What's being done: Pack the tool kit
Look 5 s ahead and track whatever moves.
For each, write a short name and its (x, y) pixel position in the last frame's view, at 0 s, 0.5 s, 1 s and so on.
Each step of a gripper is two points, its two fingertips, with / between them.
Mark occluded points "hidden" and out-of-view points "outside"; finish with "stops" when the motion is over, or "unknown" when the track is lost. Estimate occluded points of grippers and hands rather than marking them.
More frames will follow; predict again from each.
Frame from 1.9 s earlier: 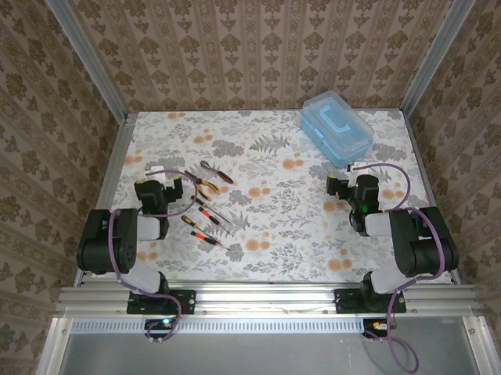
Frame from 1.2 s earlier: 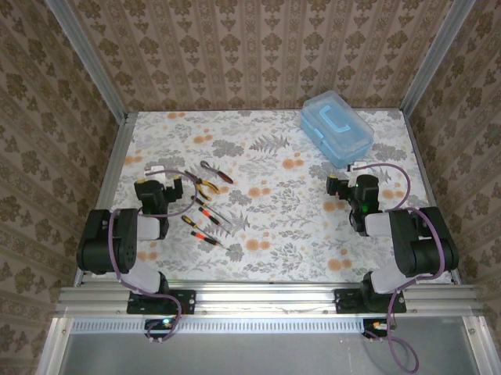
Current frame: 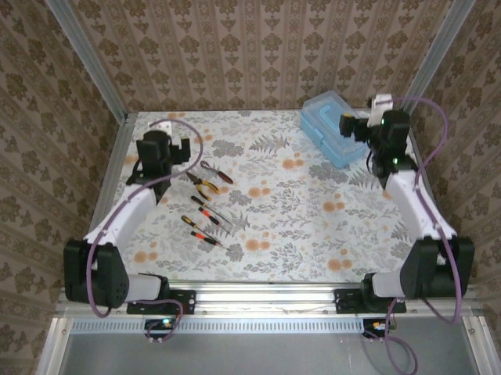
blue plastic toolbox with clear lid: (337, 130) (337, 130) (337, 130) (326, 145) (315, 160) (310, 168) (306, 176) (302, 182) (301, 183) (301, 180) (300, 174)
robot's left gripper: (149, 142)/(180, 141) (158, 158)/(187, 161) (159, 156)/(188, 159) (161, 162)/(190, 164) (170, 162)/(199, 165) (223, 172)/(248, 177) (237, 175)/(260, 178) (243, 181)/(265, 183) (249, 185)/(269, 185) (263, 187)/(277, 184) (267, 183)/(279, 179)
robot's right gripper: (347, 116)/(378, 115) (336, 102)/(360, 99) (332, 116)/(354, 112) (331, 124)/(353, 124) (313, 150)/(335, 153) (301, 170)/(325, 177) (300, 171)/(326, 173) (300, 167)/(326, 167) (298, 172)/(322, 172) (299, 169)/(318, 169) (302, 162)/(317, 165)

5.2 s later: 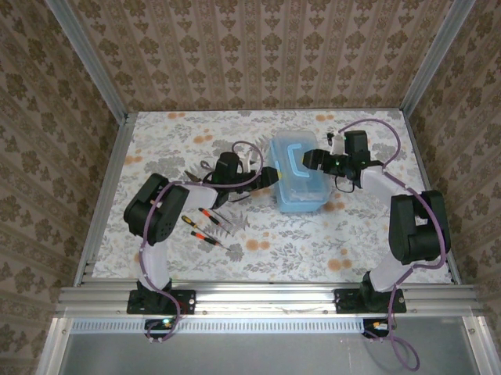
blue plastic toolbox with clear lid: (300, 171) (299, 168) (298, 167) (297, 167) (294, 168) (289, 171) (282, 175) (272, 181) (278, 181) (277, 181) (272, 181)
robot's left gripper: (268, 180)/(280, 176) (269, 172)/(282, 169) (269, 164)/(284, 162) (269, 158)/(285, 156) (269, 158)/(285, 157) (265, 157)/(283, 158) (251, 159)/(271, 162) (253, 157)/(273, 161) (253, 158)/(273, 162) (251, 158)/(272, 162) (248, 160)/(269, 165)
robot's right gripper: (303, 161)/(317, 164) (303, 158)/(314, 162) (303, 159)/(313, 164) (301, 160)/(313, 165) (301, 160)/(313, 167) (300, 162)/(308, 170) (295, 168)/(302, 176) (294, 179)/(306, 191) (303, 182)/(320, 194) (307, 170)/(327, 179) (295, 160)/(314, 166)

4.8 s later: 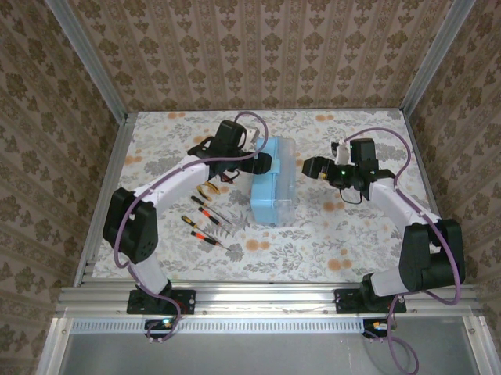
blue plastic toolbox with clear lid: (274, 181) (270, 181) (268, 181) (268, 181) (268, 181) (267, 180) stops
robot's left gripper: (247, 158)/(268, 163) (258, 158)/(279, 164) (251, 163)/(272, 169) (251, 167)/(271, 171) (256, 168)/(275, 171) (250, 172)/(270, 175) (253, 169)/(272, 171) (255, 168)/(268, 169) (255, 167)/(267, 167) (253, 166)/(264, 166) (254, 165)/(262, 164)
robot's right gripper: (302, 168)/(321, 176) (284, 159)/(302, 165) (280, 151)/(297, 159) (274, 153)/(291, 160) (271, 153)/(288, 161) (268, 153)/(284, 162) stops

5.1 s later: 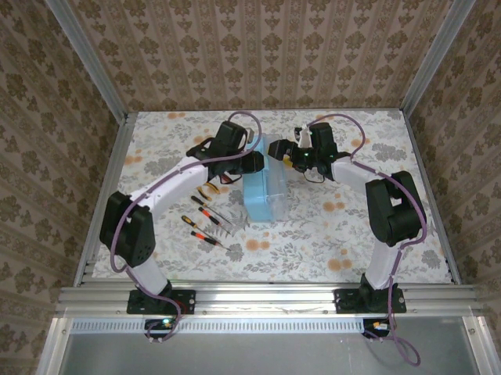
robot's left gripper: (254, 165)/(262, 164) (255, 163)/(260, 162) (255, 162)/(258, 161) (256, 160)/(257, 160) (256, 158)/(257, 158) (261, 147)/(262, 147) (239, 153)/(255, 151) (233, 175)/(254, 165) (237, 166)/(257, 156) (243, 169)/(263, 159) (246, 167)/(265, 156)

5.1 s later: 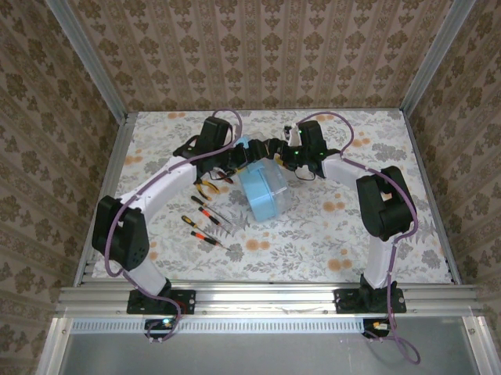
blue plastic toolbox with clear lid: (261, 177) (263, 174) (268, 168) stops
robot's left gripper: (247, 166)/(267, 155) (250, 162)/(268, 150) (255, 157)/(269, 145) (256, 155)/(269, 143) (259, 152)/(272, 142) (259, 153)/(272, 142) (261, 153)/(275, 142) (261, 156)/(275, 146) (253, 160)/(267, 151) (244, 163)/(259, 155) (224, 169)/(245, 160)
robot's right gripper: (258, 152)/(273, 160) (260, 149)/(274, 158) (263, 144)/(279, 152) (264, 142)/(280, 151) (263, 143)/(279, 151) (264, 143)/(281, 152) (267, 144)/(284, 154) (269, 145)/(286, 155) (269, 148)/(286, 158) (273, 150)/(291, 159) (274, 149)/(291, 158)

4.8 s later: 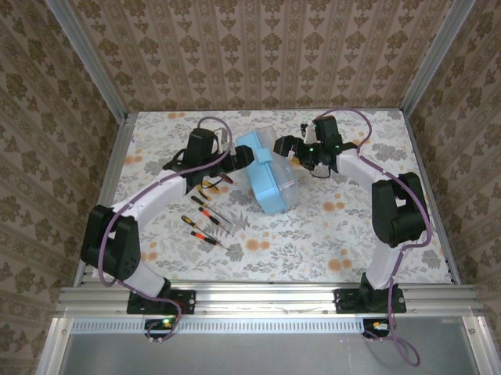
blue plastic toolbox with clear lid: (268, 170) (269, 168) (272, 166) (276, 167) (280, 169) (282, 170) (283, 171) stops
robot's left gripper: (231, 164)/(251, 156) (228, 167)/(247, 158) (236, 160)/(249, 153) (239, 161)/(249, 155) (243, 175)/(253, 169) (225, 169)/(242, 163) (220, 172)/(243, 167) (222, 172)/(244, 166) (225, 174)/(247, 169) (235, 165)/(256, 160) (252, 152)/(267, 146)
robot's right gripper: (274, 149)/(292, 159) (271, 143)/(289, 152) (267, 141)/(284, 149) (262, 138)/(280, 145) (258, 143)/(277, 149) (285, 143)/(311, 142) (279, 155)/(303, 150) (278, 158)/(297, 155) (284, 160)/(302, 159) (289, 157)/(304, 160) (288, 156)/(303, 159)

